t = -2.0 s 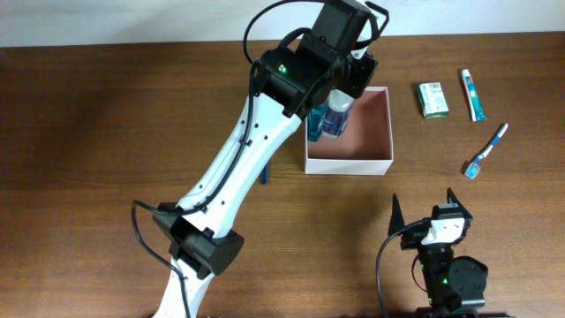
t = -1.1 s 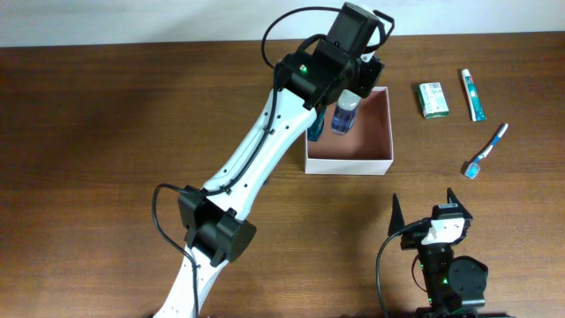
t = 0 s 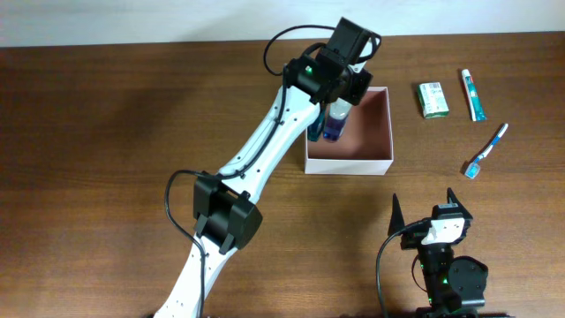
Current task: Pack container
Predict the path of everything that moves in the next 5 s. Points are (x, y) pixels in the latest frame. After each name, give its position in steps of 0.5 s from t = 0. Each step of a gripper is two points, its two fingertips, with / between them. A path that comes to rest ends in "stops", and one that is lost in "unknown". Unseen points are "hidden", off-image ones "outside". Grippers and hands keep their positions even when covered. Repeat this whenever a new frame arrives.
robot's left gripper: (350, 77)/(359, 81) (348, 77)/(359, 82) (346, 81)/(357, 87) (344, 81)/(358, 88) (335, 73)/(353, 81) (316, 13)/(356, 28) (165, 30)/(215, 31) (132, 68)/(181, 61) (131, 74)/(178, 69) stops
robot's right gripper: (396, 197)/(444, 191) (396, 197)/(444, 191) (396, 197)/(444, 191) (396, 197)/(444, 191) (396, 197)/(444, 191) (396, 196)/(444, 191) (396, 197)/(443, 191) (396, 197)/(443, 191) (396, 197)/(443, 191) (397, 195)/(444, 190) (405, 185)/(458, 175)

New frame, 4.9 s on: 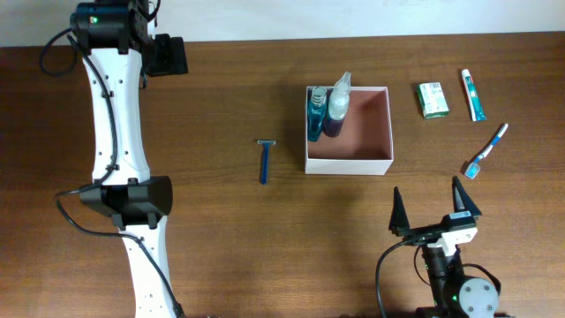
robot's right gripper: (399, 188)/(450, 178) (470, 131)/(538, 128) (510, 96)/(562, 104) (462, 97)/(505, 94) (460, 90)/(503, 86) (437, 93)/(477, 87) (430, 81)/(470, 73) (436, 89)/(475, 75) (438, 99)/(475, 86) (444, 96)/(482, 83) (427, 102)/(462, 90)

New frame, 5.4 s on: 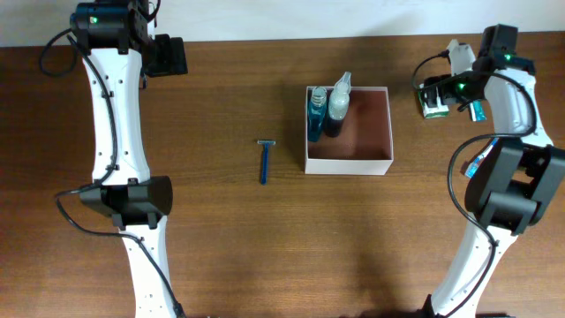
green and white soap box: (433, 100) (433, 100) (433, 100) (433, 100) (433, 100) (434, 101) (440, 91) (453, 68) (445, 67) (425, 62) (396, 79)
robot's right gripper: (422, 97)/(457, 92) (419, 101)/(452, 95) (415, 102)/(448, 96) (414, 103)/(446, 97) (415, 101)/(446, 95) (419, 101)/(440, 97) (424, 101)/(436, 99) (439, 72)/(452, 71) (430, 64)/(444, 65) (416, 60)/(430, 62) (382, 79)/(397, 80)

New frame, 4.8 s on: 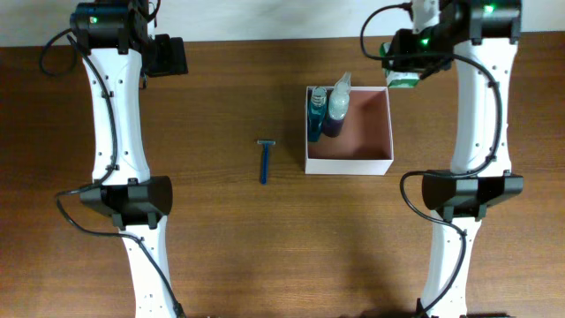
green and white soap box: (400, 66) (389, 98) (379, 105) (369, 121) (362, 146) stops
robot's right gripper: (385, 66)/(400, 66) (376, 101)/(390, 102) (361, 114)/(375, 114) (359, 112)/(379, 112) (361, 110)/(385, 110) (446, 62)/(485, 71) (501, 67)/(545, 83) (508, 47)/(556, 47) (467, 81)/(505, 80) (455, 92)/(491, 89) (452, 105)/(487, 102)

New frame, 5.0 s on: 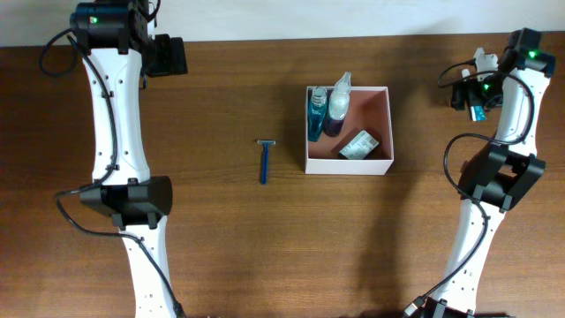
teal toothpaste tube: (473, 95) (473, 95) (472, 95) (471, 95) (471, 94) (472, 94) (471, 96) (464, 83) (442, 74) (404, 98) (366, 122)
robot's right gripper: (452, 105)/(487, 102) (456, 104)/(486, 101) (459, 104)/(475, 102) (465, 103)/(471, 103) (467, 102)/(469, 102) (468, 102)/(469, 102) (467, 102)/(467, 102) (463, 88)/(463, 88) (438, 76)/(440, 76) (399, 74)/(402, 75) (382, 75)/(387, 76)

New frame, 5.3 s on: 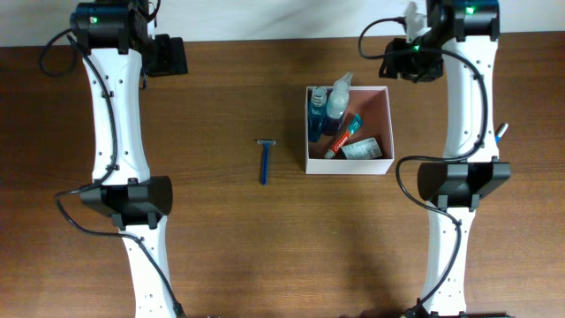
robot's right gripper: (382, 74)/(406, 77) (450, 64)/(483, 83) (497, 100)/(529, 130) (485, 125)/(517, 151) (480, 125)/(513, 148) (481, 128)/(512, 152) (480, 132)/(512, 155) (477, 137)/(509, 159) (483, 141)/(503, 154) (489, 146)/(497, 151) (492, 148)/(494, 149)

